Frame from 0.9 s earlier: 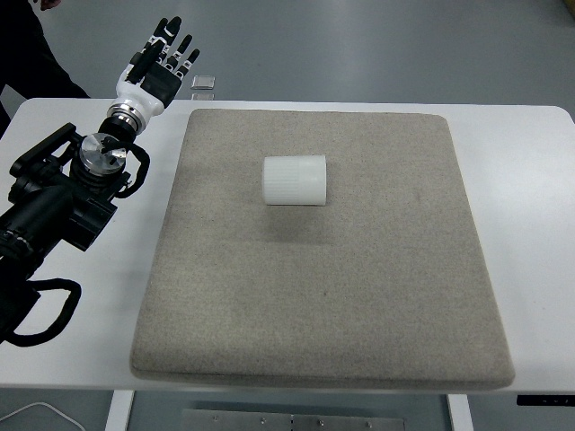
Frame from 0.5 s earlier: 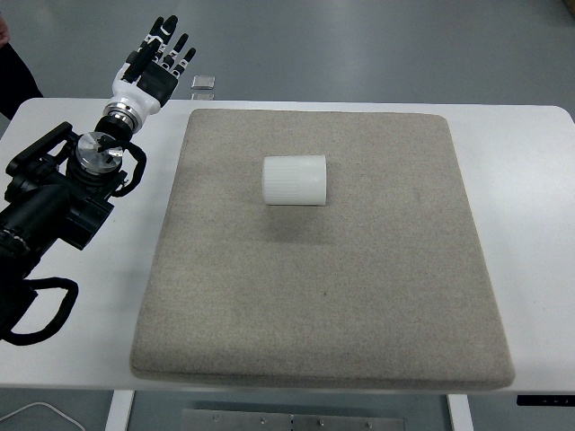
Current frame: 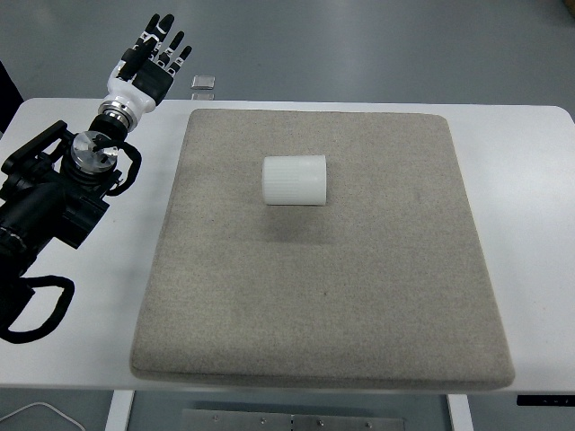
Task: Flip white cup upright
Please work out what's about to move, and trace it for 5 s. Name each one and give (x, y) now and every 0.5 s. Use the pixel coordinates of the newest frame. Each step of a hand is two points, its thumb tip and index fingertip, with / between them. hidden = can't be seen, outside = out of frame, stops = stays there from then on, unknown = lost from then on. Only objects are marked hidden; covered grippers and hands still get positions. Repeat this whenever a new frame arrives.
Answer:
white cup: (295, 181) (295, 181) (295, 181) (295, 181) (295, 181) (293, 182) (293, 184) (293, 172) (284, 125) (252, 86) (220, 102)
black and white robot hand: (152, 40)/(157, 15) (217, 71)/(225, 28) (260, 137)/(282, 82) (279, 190)/(314, 132) (283, 204)/(322, 151) (293, 210)/(330, 158) (294, 209)/(329, 161) (296, 195)/(326, 148) (287, 146)/(306, 92) (251, 105)/(263, 45) (217, 119)/(220, 59)

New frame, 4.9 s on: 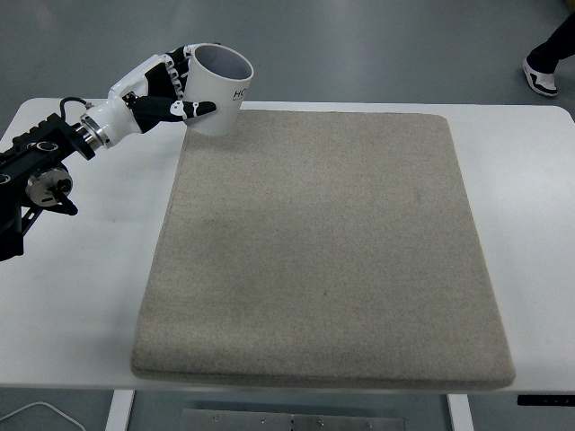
white cup: (218, 89) (229, 163) (225, 157) (225, 155) (229, 157) (226, 160) (219, 162) (213, 164) stops
black and white robot hand: (215, 107)/(218, 45) (227, 175)/(230, 126) (224, 169)/(226, 119) (224, 166)/(225, 116) (228, 169)/(228, 119) (224, 160)/(222, 109) (215, 145)/(211, 90) (206, 128)/(199, 69) (170, 45)/(152, 0) (134, 7)/(115, 0) (130, 31)/(122, 8)

